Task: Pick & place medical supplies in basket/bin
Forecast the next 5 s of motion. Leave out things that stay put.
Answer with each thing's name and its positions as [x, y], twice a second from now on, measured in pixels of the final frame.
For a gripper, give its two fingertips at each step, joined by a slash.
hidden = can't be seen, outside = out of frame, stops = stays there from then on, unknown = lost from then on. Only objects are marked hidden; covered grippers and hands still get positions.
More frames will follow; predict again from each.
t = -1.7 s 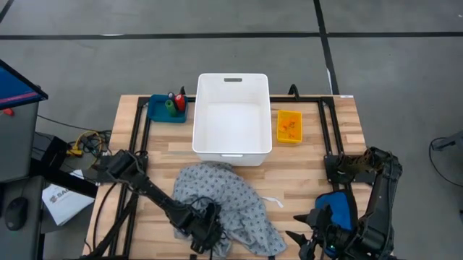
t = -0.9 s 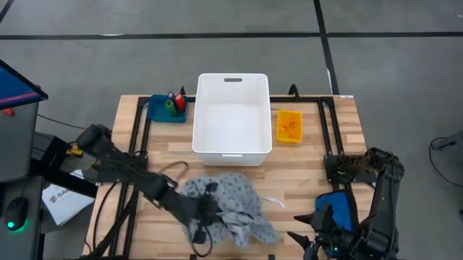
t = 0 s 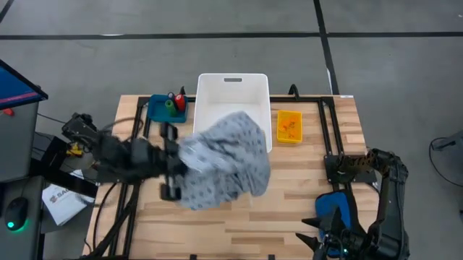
grey patterned hospital gown: [224, 162] [222, 118] [225, 82] [243, 82] [240, 102] [228, 112] [229, 115] [228, 119] [228, 123] stops
robot's left gripper: [206, 152]/[206, 152] [170, 79]/[170, 79] [213, 48]/[213, 48] [240, 42]/[240, 42] [241, 71]/[241, 71] [216, 86]/[216, 86] [229, 89]/[230, 89] [230, 99]/[231, 99] [233, 108]/[233, 108] [238, 112]/[240, 114] [233, 96]/[241, 103]

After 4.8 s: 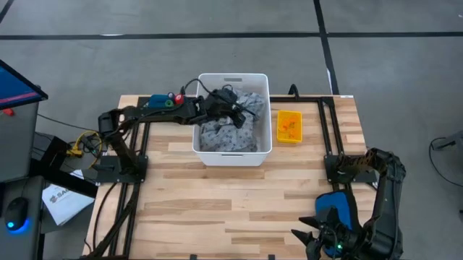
robot's left gripper: [238, 102]/[244, 108] [224, 84]/[231, 94] [199, 111]/[200, 119] [193, 153]/[193, 153] [185, 159]/[185, 159] [178, 161]/[178, 161] [180, 164]/[180, 164] [181, 164]/[181, 164] [184, 165]/[184, 165] stops
robot's right gripper: [291, 230]/[298, 219] [291, 229]/[298, 219] [290, 227]/[297, 217] [285, 224]/[293, 214] [279, 226]/[287, 217] [273, 226]/[281, 217] [273, 227]/[280, 219] [272, 227]/[279, 218] [243, 216]/[250, 203] [206, 205]/[205, 187] [203, 174]/[200, 158]

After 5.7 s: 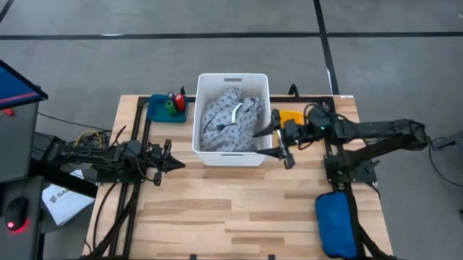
robot's right gripper: [254, 151]/[250, 137] [279, 158]/[276, 145] [289, 159]/[286, 147] [291, 163]/[288, 151] stops

